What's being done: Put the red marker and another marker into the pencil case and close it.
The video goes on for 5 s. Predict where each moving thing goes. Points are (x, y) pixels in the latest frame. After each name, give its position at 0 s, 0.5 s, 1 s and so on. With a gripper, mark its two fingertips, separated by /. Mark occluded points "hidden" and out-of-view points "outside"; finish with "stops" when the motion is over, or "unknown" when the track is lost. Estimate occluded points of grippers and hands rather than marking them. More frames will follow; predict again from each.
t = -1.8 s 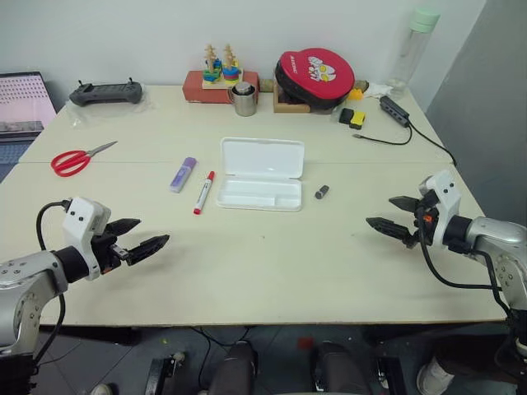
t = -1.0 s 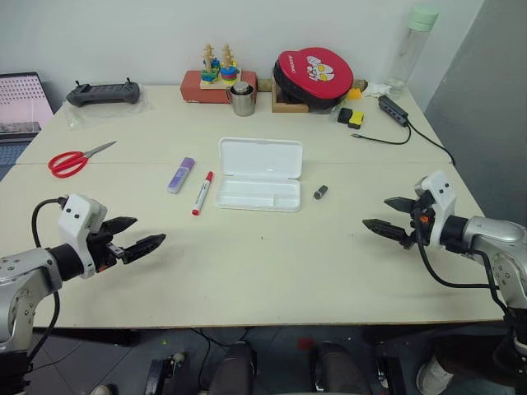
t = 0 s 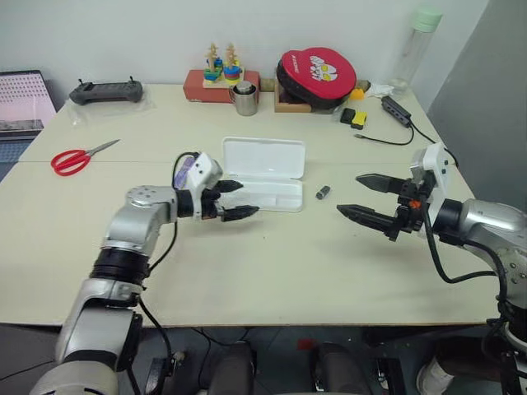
white plastic pencil case: (260, 174) (255, 174) (251, 174) (256, 179) (259, 211) (253, 213) (262, 212) stops
red and white marker: hidden hidden (203, 193) (203, 193) (205, 193) (199, 194) (209, 191) (206, 192) (222, 163) (244, 127) (267, 180)
left gripper: (244, 185)/(259, 208) (251, 193)/(262, 209) (258, 200)/(265, 209) (265, 208)/(270, 214) (263, 242)/(267, 249) (240, 210)/(250, 230) (192, 201)/(216, 214) (194, 197)/(215, 206) (212, 168)/(227, 177) (231, 133)/(240, 141) (253, 176)/(258, 189)
right gripper: (355, 178)/(336, 207) (361, 180)/(339, 208) (367, 182)/(341, 209) (371, 182)/(343, 209) (368, 184)/(342, 212) (355, 176)/(333, 206) (325, 162)/(305, 193) (305, 160)/(287, 194) (311, 155)/(292, 190) (321, 149)/(303, 183) (330, 152)/(310, 185)

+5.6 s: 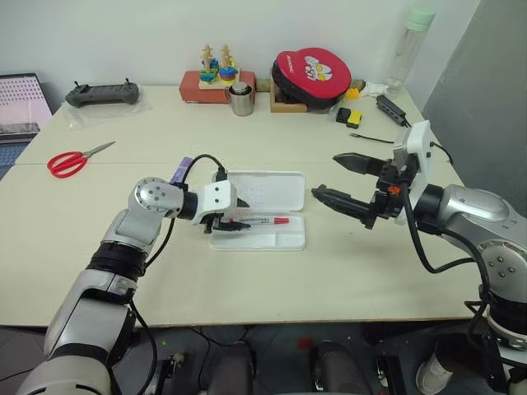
purple highlighter: (181, 175) (181, 175) (182, 175) (205, 184) (241, 199) (251, 226) (248, 231) (244, 236) (241, 239) stops
left gripper: (249, 207)/(251, 226) (179, 147)/(207, 160) (166, 174)/(197, 179) (188, 190)/(211, 196) (220, 200)/(233, 211) (231, 219)/(234, 235) (243, 198)/(250, 220) (255, 178)/(266, 205) (267, 159)/(285, 188) (271, 158)/(294, 182) (272, 153)/(297, 176)
right gripper: (333, 157)/(311, 191) (316, 137)/(293, 170) (307, 134)/(284, 167) (313, 134)/(291, 166) (325, 130)/(303, 163) (338, 131)/(315, 163) (338, 142)/(314, 170) (338, 153)/(313, 176) (340, 163)/(314, 179) (331, 182)/(306, 189) (328, 189)/(306, 197)

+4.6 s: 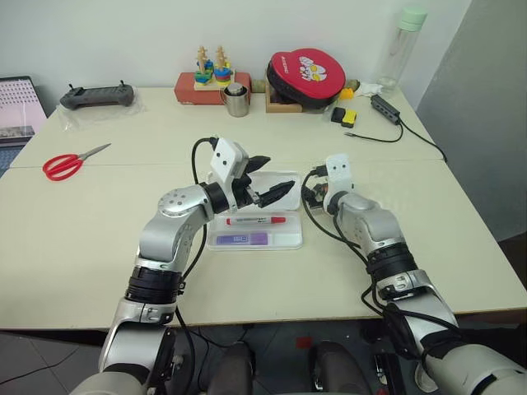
white plastic pencil case: (254, 211) (254, 211) (254, 211) (254, 211) (254, 211) (254, 211) (254, 211) (254, 211) (254, 211) (254, 211) (248, 223)
small dark gray cylinder: (316, 190) (316, 191) (318, 185) (316, 186) (315, 188) (317, 185) (290, 219) (285, 236) (287, 237) (287, 237) (282, 238)
left gripper: (271, 158)/(295, 182) (272, 152)/(297, 174) (286, 144)/(312, 168) (271, 141)/(297, 163) (278, 144)/(304, 167) (279, 145)/(305, 168) (237, 184)/(255, 212) (223, 200)/(239, 231) (210, 178)/(232, 203) (189, 162)/(217, 179) (182, 175)/(210, 195)
right gripper: (328, 186)/(304, 192) (328, 189)/(306, 198) (330, 188)/(314, 196) (328, 176)/(306, 178) (319, 183)/(306, 186) (323, 178)/(314, 177) (291, 213)/(283, 216) (283, 229)/(277, 239) (276, 164)/(267, 177) (295, 155)/(291, 166) (259, 181)/(256, 185)

